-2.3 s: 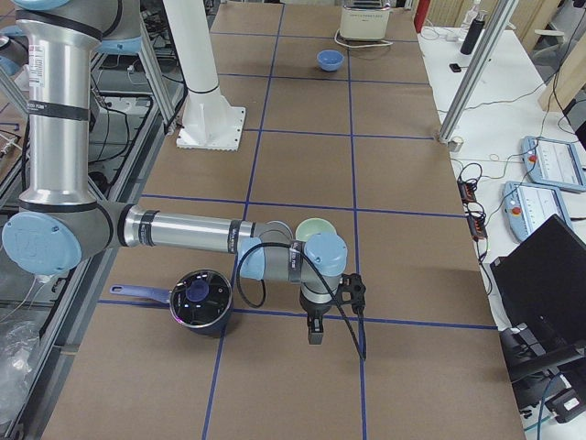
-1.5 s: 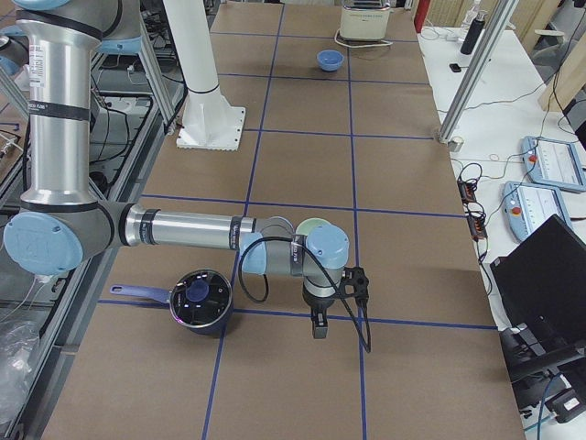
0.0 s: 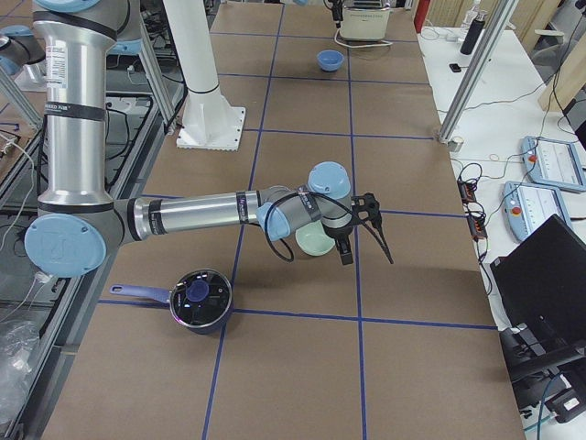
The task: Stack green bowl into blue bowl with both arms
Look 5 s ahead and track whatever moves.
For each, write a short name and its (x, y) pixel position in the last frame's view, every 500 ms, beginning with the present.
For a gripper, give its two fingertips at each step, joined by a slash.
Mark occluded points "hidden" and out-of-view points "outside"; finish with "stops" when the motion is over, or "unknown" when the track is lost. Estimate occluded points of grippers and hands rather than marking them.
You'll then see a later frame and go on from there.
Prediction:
blue bowl: (330, 60) (330, 60) (330, 62) (334, 63) (331, 78) (319, 104) (315, 112) (312, 121) (309, 127) stops
robot's left gripper: (338, 23)/(335, 29) (332, 45)/(330, 53) (330, 54)/(329, 56) (332, 55)/(332, 55) (337, 67)/(337, 67) (316, 99)/(316, 99) (309, 115)/(309, 115) (310, 118)/(310, 118) (311, 116)/(310, 119) (316, 94)/(315, 104) (333, 47)/(329, 57)

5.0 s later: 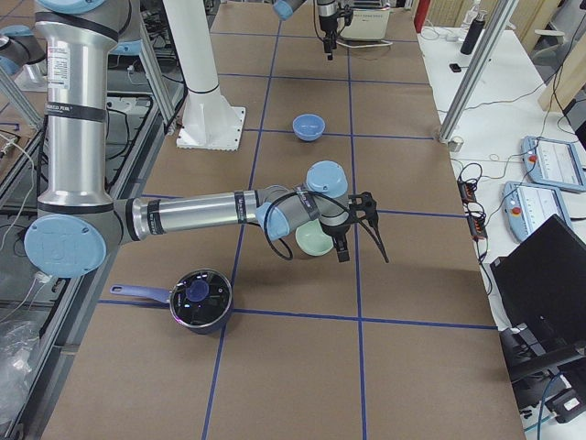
green bowl: (315, 236) (315, 236) (315, 236) (315, 236) (315, 236) (316, 236) (318, 235) (328, 208) (327, 162) (326, 115) (321, 113)
robot's left gripper: (332, 48)/(329, 59) (340, 1)/(334, 9) outside outside stops
robot's right gripper: (336, 229)/(343, 256) (333, 218)/(338, 246) (331, 218)/(334, 244) (325, 229)/(328, 254) (321, 242)/(325, 263) (319, 249)/(321, 257) (320, 251)/(320, 252) (330, 222)/(330, 223) (342, 153)/(342, 154) (326, 121)/(326, 122) (315, 121)/(315, 122)

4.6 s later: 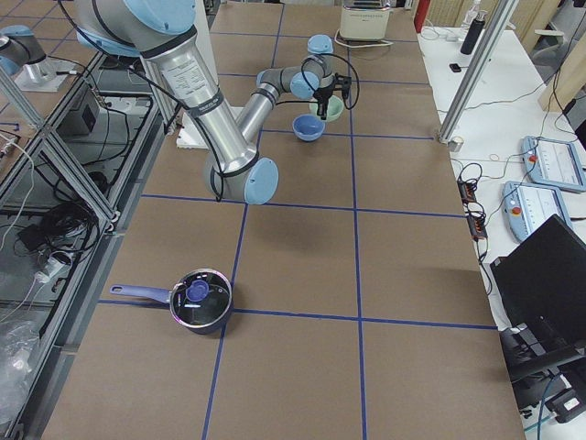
green bowl: (326, 107) (320, 114) (313, 122) stops
robot's right gripper: (323, 119)/(323, 119) (314, 123)/(314, 124) (310, 130)/(310, 130) (307, 130)/(307, 131) (305, 132)/(305, 133) (305, 133)/(305, 133) (308, 132)/(308, 133) (308, 134)/(308, 135) (313, 125)/(311, 134) (341, 130)/(340, 147) (358, 181)/(364, 201)

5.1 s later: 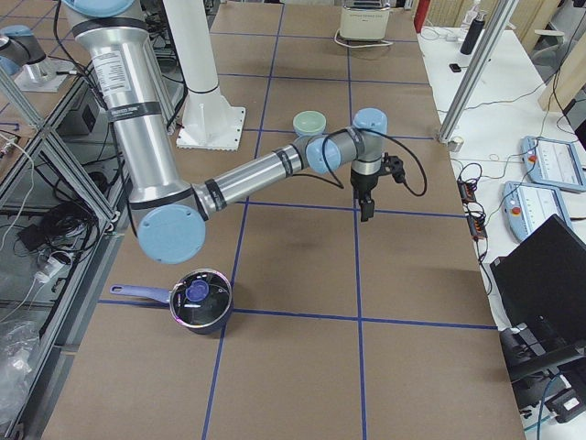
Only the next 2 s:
robot's right gripper: (356, 201)/(363, 223) (328, 275)/(334, 303) (314, 289)/(318, 320) stops

